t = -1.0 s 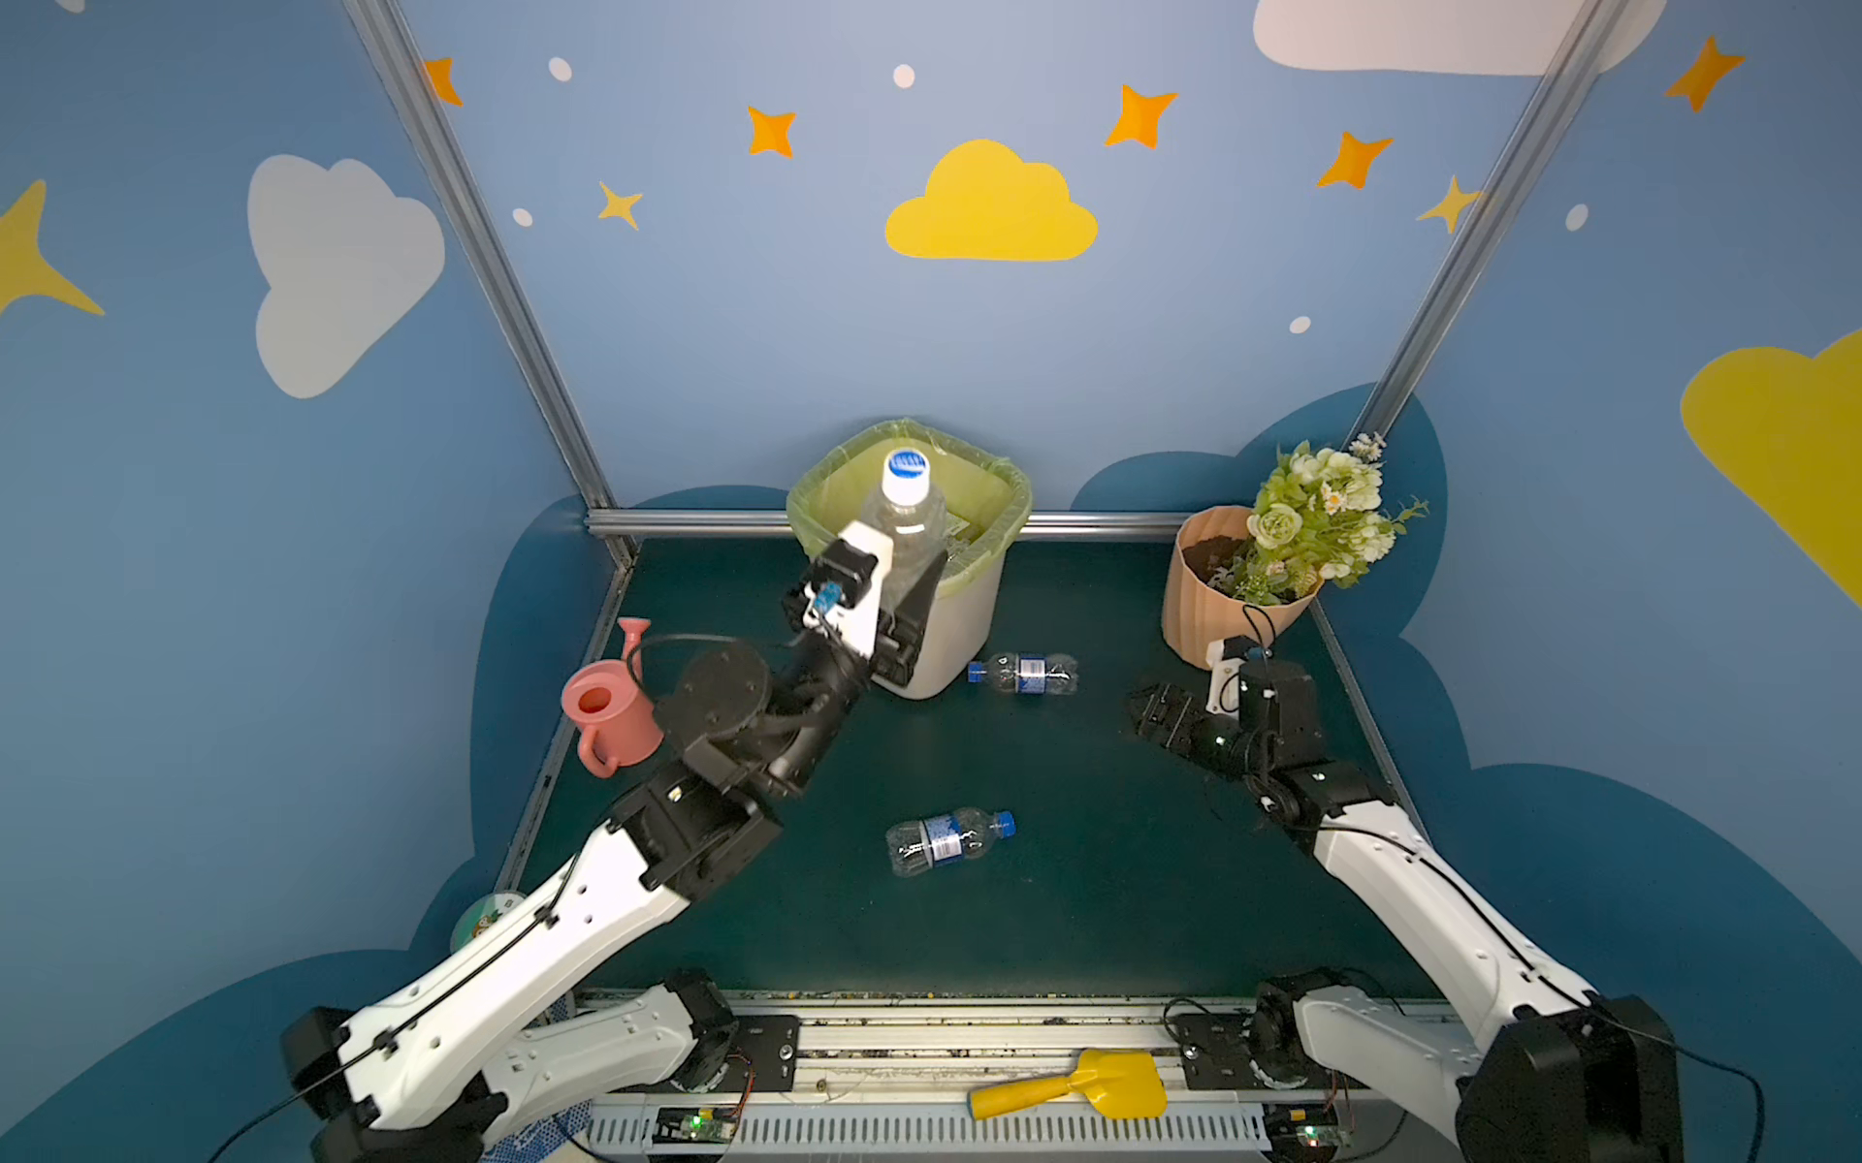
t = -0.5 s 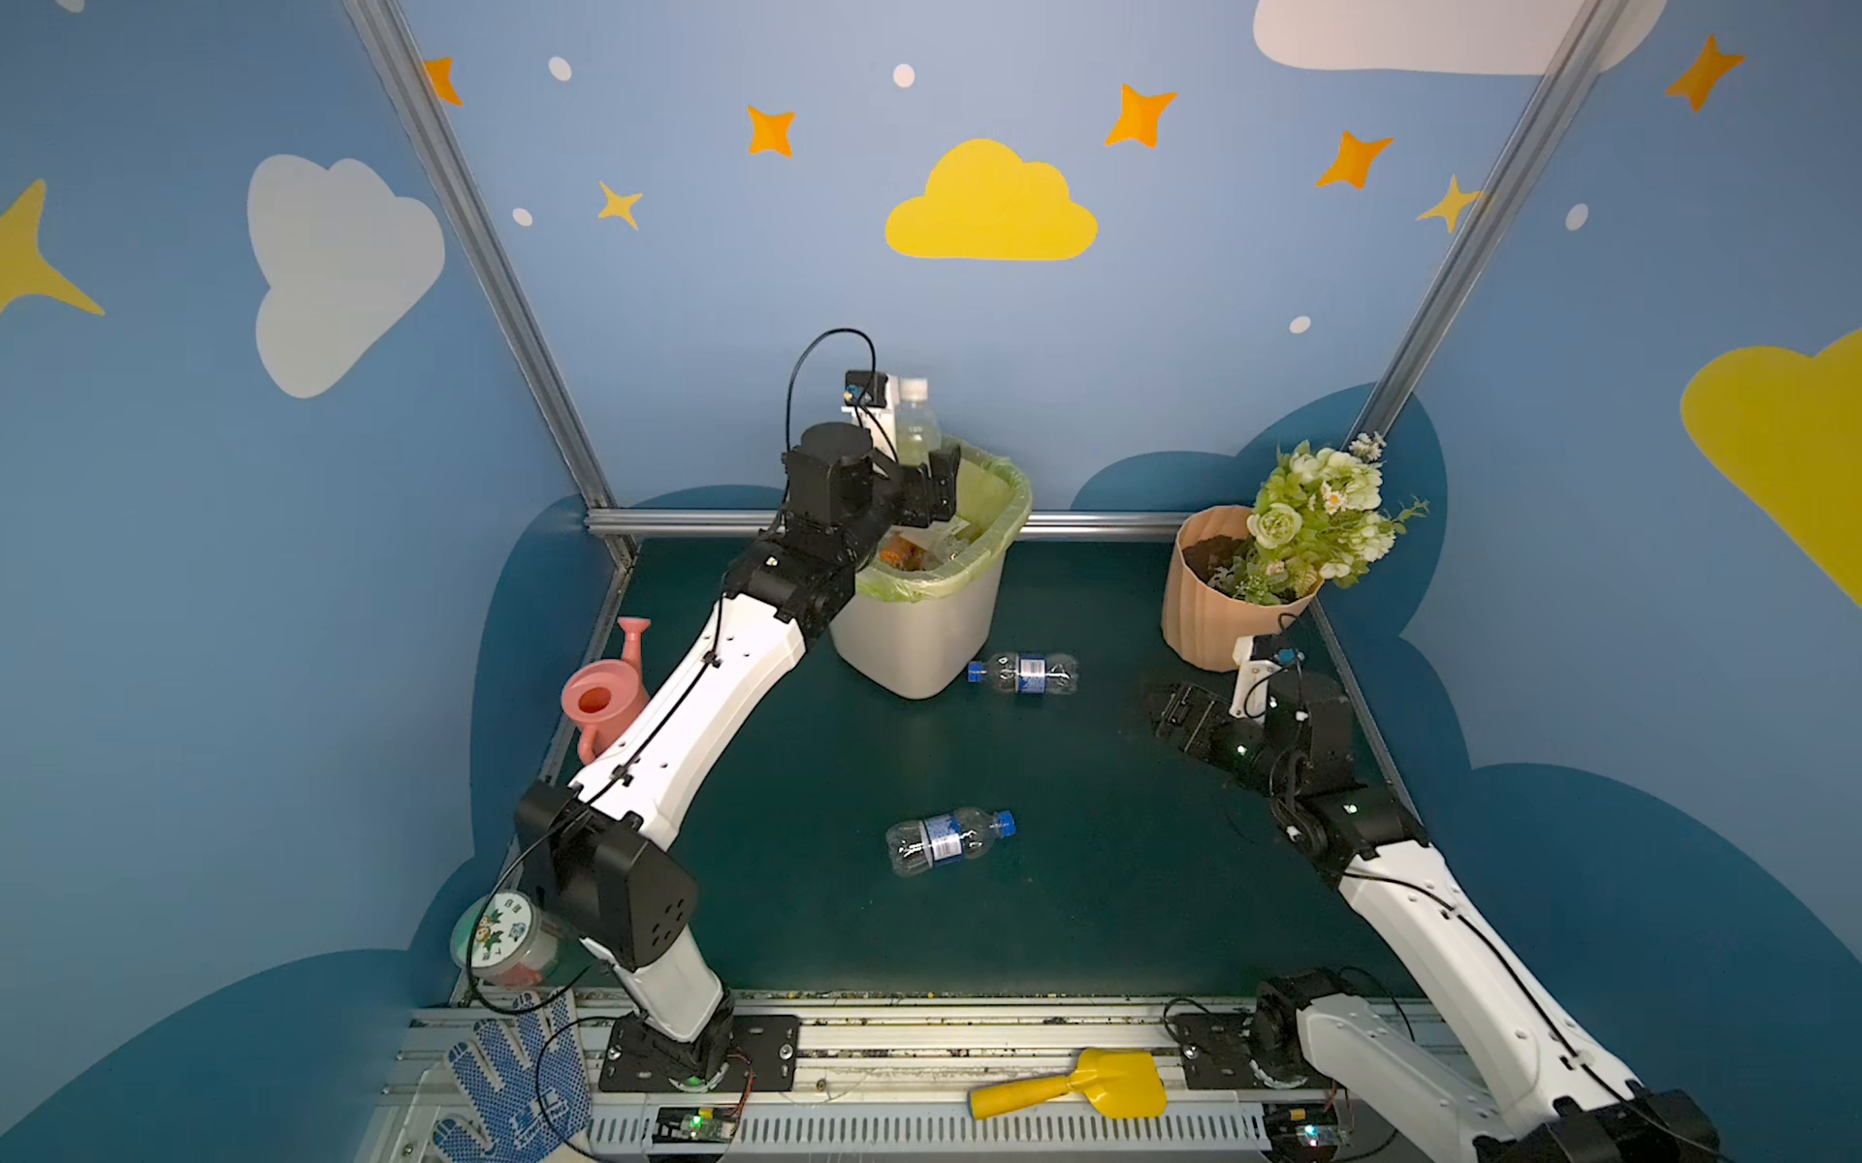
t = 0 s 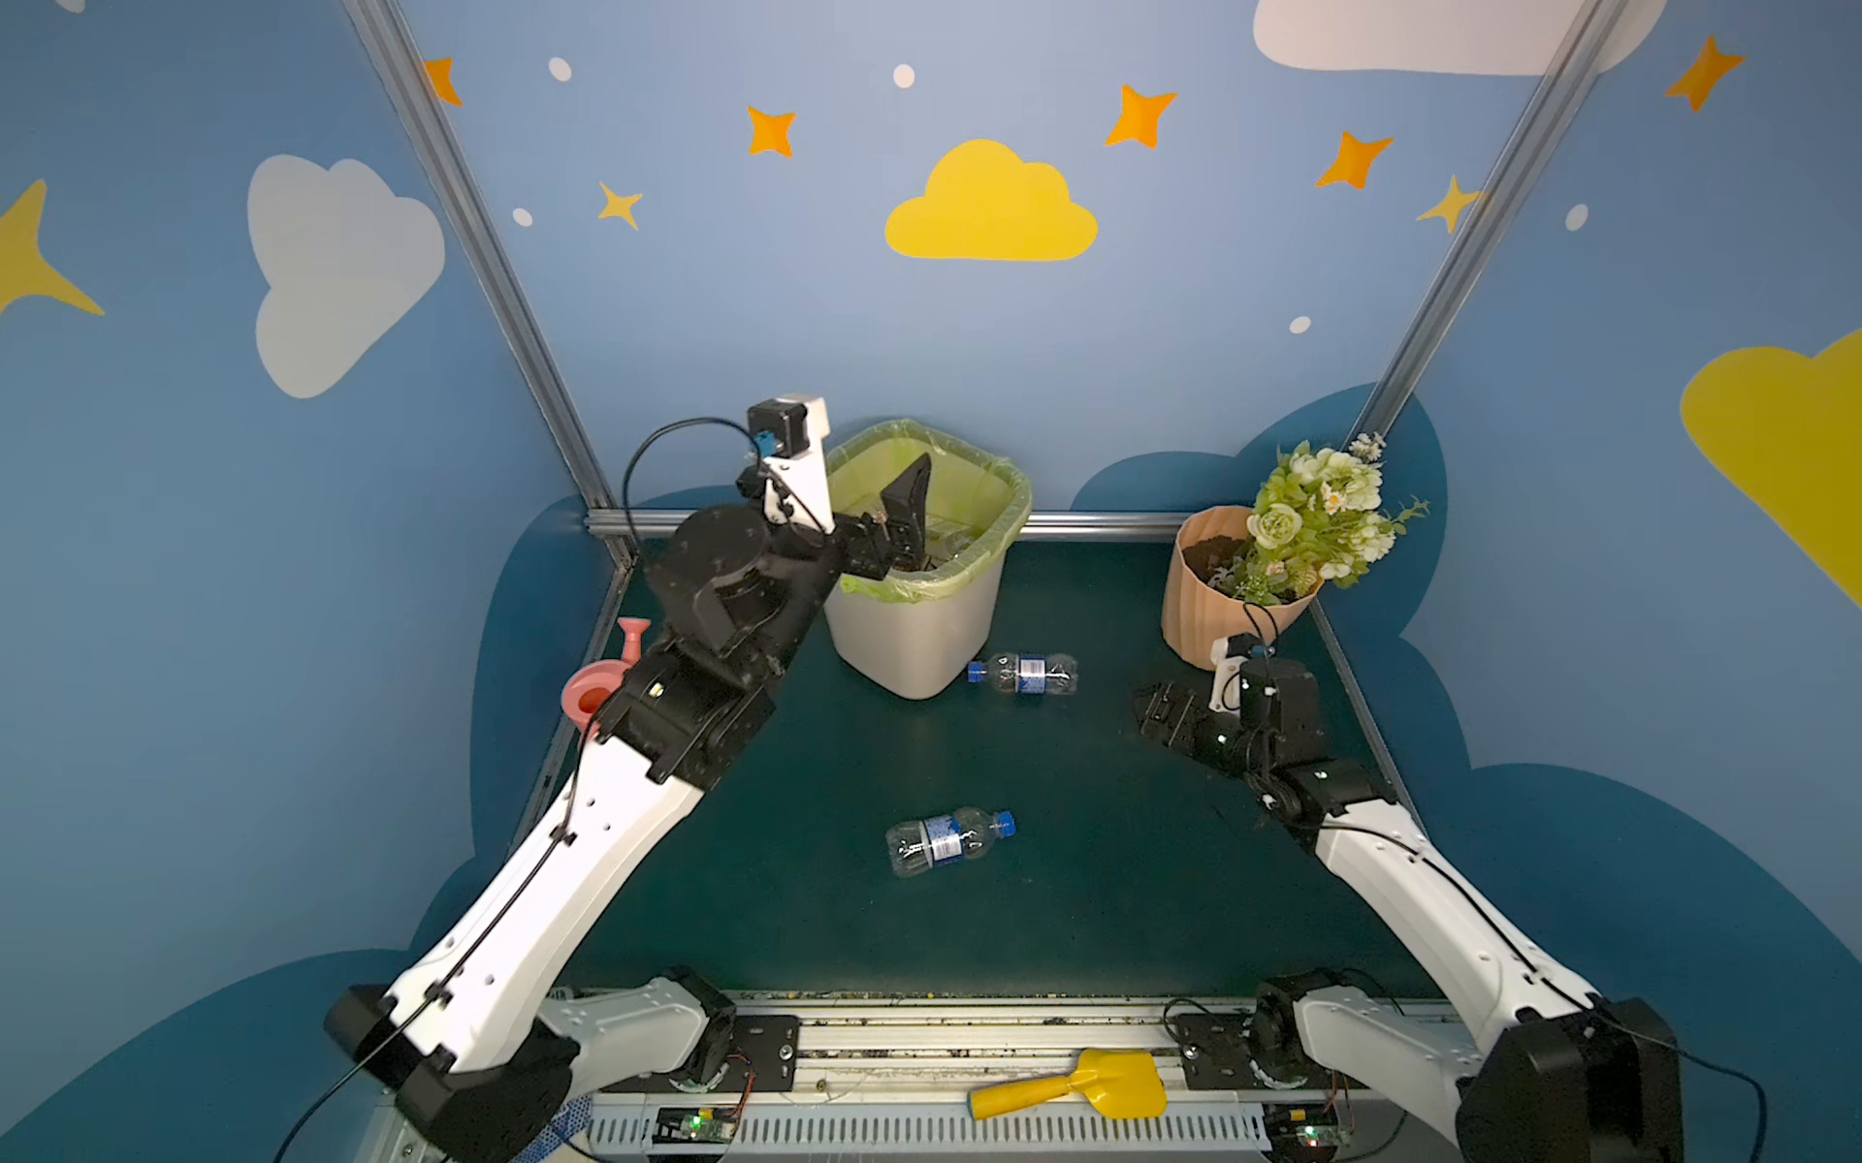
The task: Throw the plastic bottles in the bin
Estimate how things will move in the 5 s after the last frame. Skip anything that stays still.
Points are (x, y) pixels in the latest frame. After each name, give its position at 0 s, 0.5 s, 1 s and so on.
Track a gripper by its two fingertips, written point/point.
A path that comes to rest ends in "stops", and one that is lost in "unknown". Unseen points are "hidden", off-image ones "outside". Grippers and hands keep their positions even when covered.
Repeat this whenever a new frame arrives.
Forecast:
clear bottle with blue cap: (949, 840) (949, 840) (949, 840) (949, 839) (949, 838) (965, 760) (917, 604) (903, 516) (932, 513) (940, 517) (925, 532)
left gripper: (849, 465)/(928, 454) (791, 631)/(849, 622) (890, 762)/(937, 779) (939, 803)/(966, 836) (937, 816)/(962, 850) (945, 745)/(975, 780) (883, 602)/(954, 622) (840, 511)/(932, 516) (827, 488)/(914, 481) (800, 536)/(877, 528) (748, 645)/(812, 640)
right gripper: (1135, 724)/(1152, 686) (1117, 695)/(1140, 663) (1114, 692)/(1137, 660) (1120, 694)/(1143, 662) (1124, 699)/(1148, 667) (1124, 703)/(1147, 671) (1127, 711)/(1148, 677) (1124, 705)/(1146, 672) (1115, 686)/(1140, 656) (1087, 677)/(1108, 643) (1047, 692)/(1044, 645)

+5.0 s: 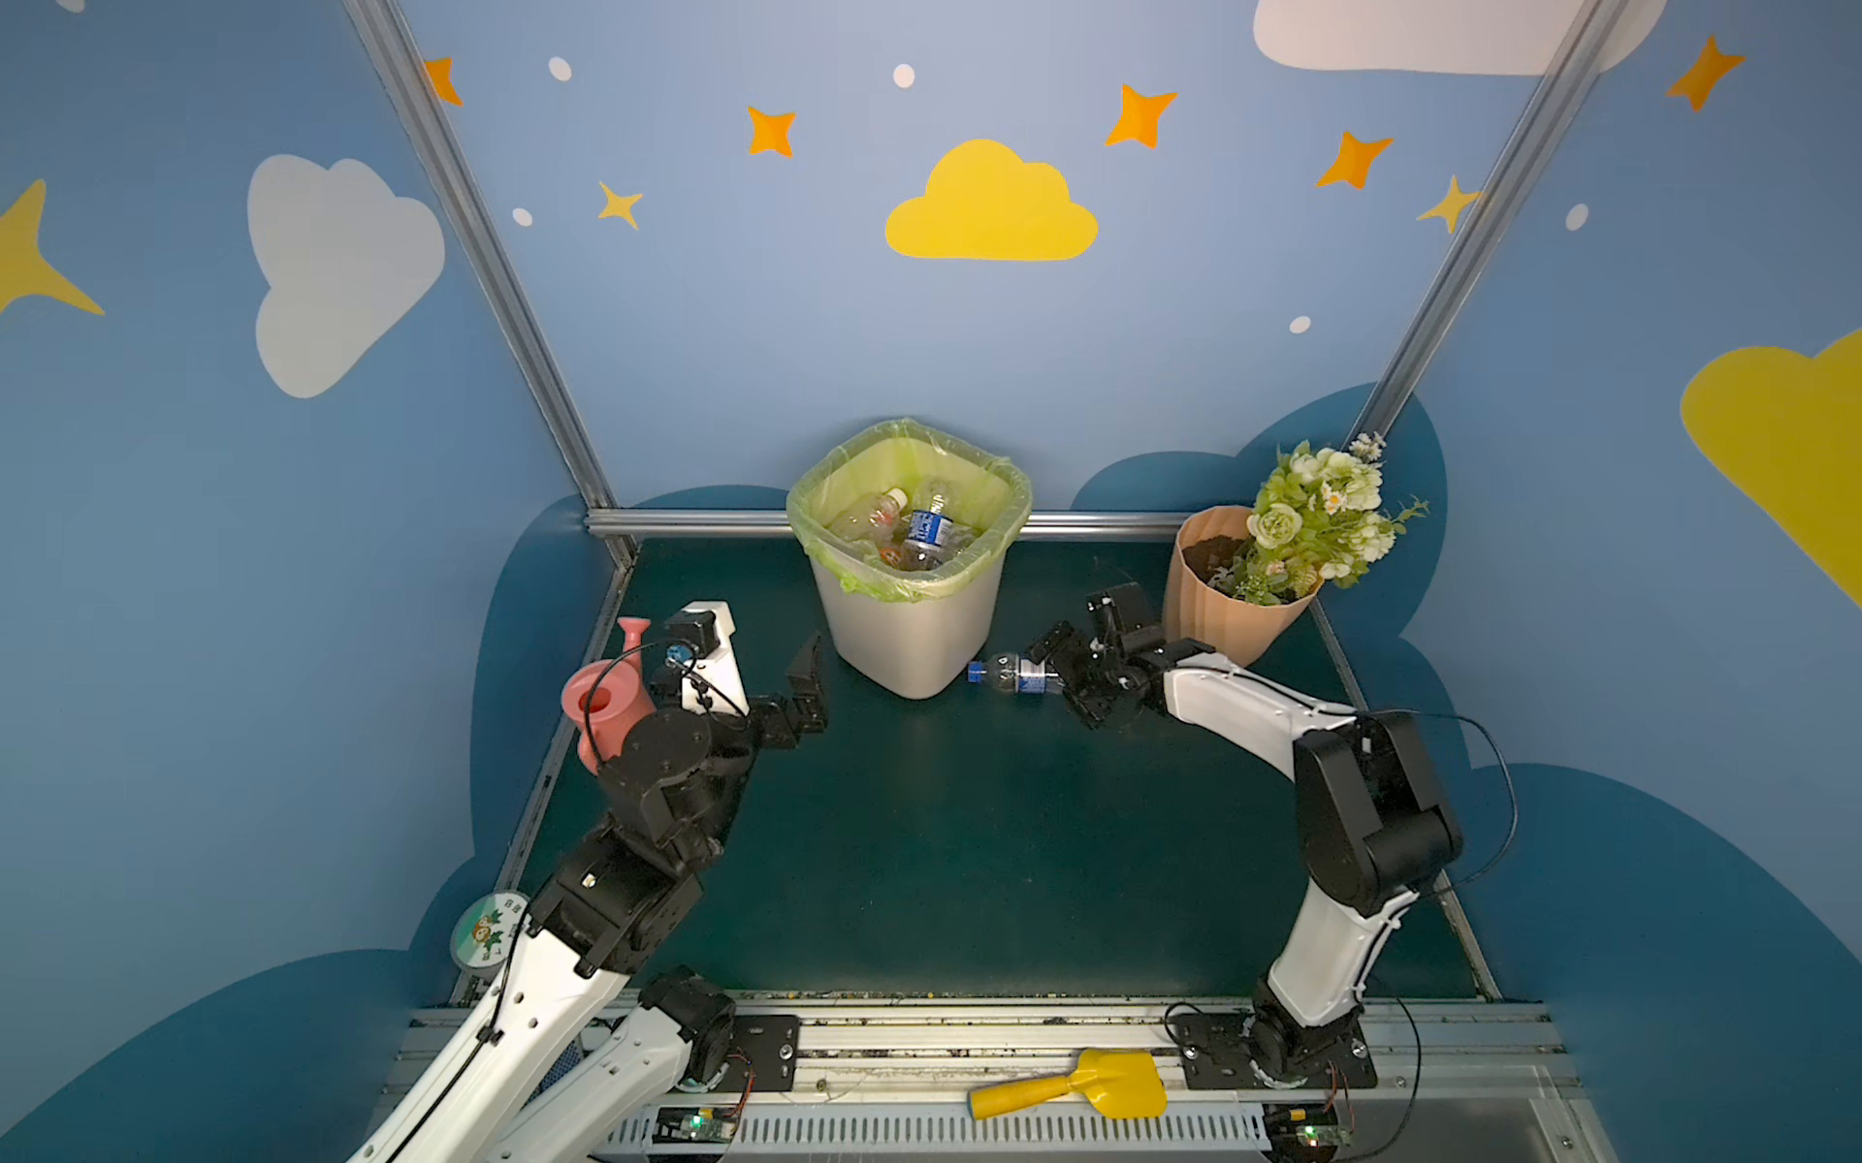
clear bottle with blue cap: (1024, 675) (1021, 669) (1027, 666) (1039, 675) (1070, 657) (1115, 519) (926, 514) (914, 531) stops
left gripper: (748, 645)/(812, 640) (719, 677)/(786, 672) (719, 686)/(783, 680) (719, 686)/(783, 680) (717, 691)/(781, 685) (710, 704)/(771, 698) (708, 708)/(771, 702) (691, 718)/(753, 710) (645, 770)/(695, 780) (624, 774)/(662, 798) (645, 759)/(687, 770)
right gripper: (1047, 692)/(1044, 645) (1042, 686)/(1033, 640) (1044, 680)/(1030, 640) (1059, 680)/(1030, 654) (1088, 663)/(1055, 639) (1120, 538)/(1096, 490) (968, 495)/(944, 449) (1138, 586)/(1131, 524) (1184, 706)/(1185, 664) (1175, 755)/(1177, 725) (1173, 736)/(1175, 704)

